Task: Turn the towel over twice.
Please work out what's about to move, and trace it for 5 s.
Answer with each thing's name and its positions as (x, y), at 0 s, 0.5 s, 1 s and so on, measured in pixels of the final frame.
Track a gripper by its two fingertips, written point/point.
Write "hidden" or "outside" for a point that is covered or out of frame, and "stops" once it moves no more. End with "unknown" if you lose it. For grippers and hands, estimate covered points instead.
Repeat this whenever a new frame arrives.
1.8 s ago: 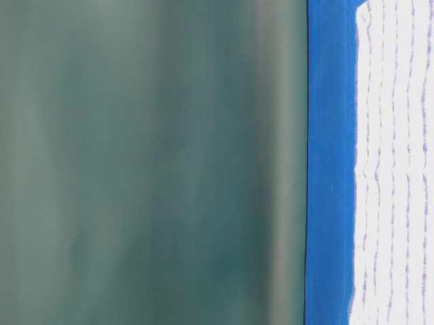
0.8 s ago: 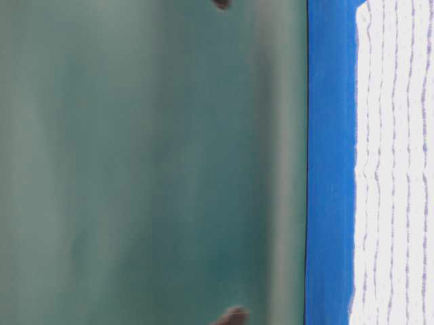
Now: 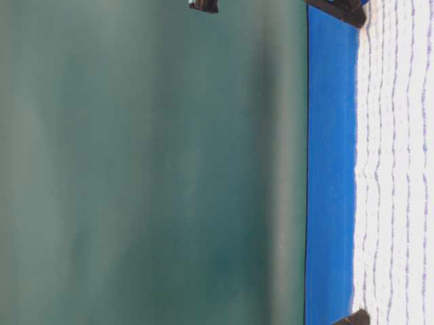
blue-striped white towel: (403, 162) (403, 163) (390, 165) (346, 165) (276, 160) (243, 157) (283, 157) (349, 156) (392, 161) (397, 161) (397, 161)
left gripper: (368, 317)/(363, 311) (364, 315)/(360, 310) (334, 309)/(331, 304) (257, 287)/(254, 283) (175, 269)/(171, 265) (149, 285)/(145, 281) (193, 310)/(189, 306) outside outside outside outside
right gripper: (365, 20)/(360, 26) (361, 21)/(357, 27) (335, 23)/(331, 28) (259, 34)/(255, 39) (170, 44)/(166, 49) (139, 23)/(136, 27) (170, 0)/(167, 1) outside outside outside outside

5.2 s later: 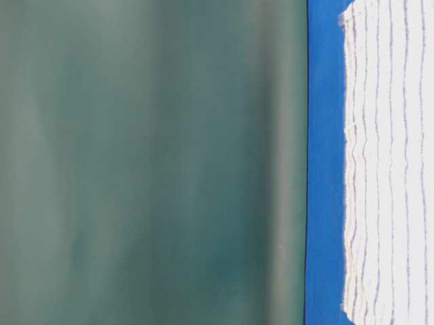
blue-striped white towel: (397, 161) (397, 161) (397, 161) (397, 161) (397, 161) (397, 162) (389, 165) (349, 161) (279, 153) (225, 157) (271, 159)
left gripper: outside outside (262, 319)/(252, 310) (305, 312)/(297, 304) (346, 309)/(340, 303) (360, 309)/(355, 302) (335, 303)/(331, 298) (265, 292)/(261, 286) (187, 281)/(183, 276) (145, 300)/(140, 295) outside
right gripper: outside outside (238, 3)/(233, 5) (290, 9)/(285, 14) (337, 18)/(333, 24) (354, 24)/(350, 31) (348, 21)/(344, 26) (281, 23)/(277, 28) (190, 22)/(186, 28) (137, 17)/(133, 22) outside

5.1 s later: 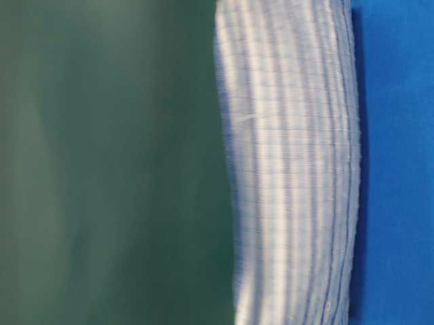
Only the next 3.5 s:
blue-striped white towel: (292, 159) (368, 163) (395, 164) (397, 164) stops

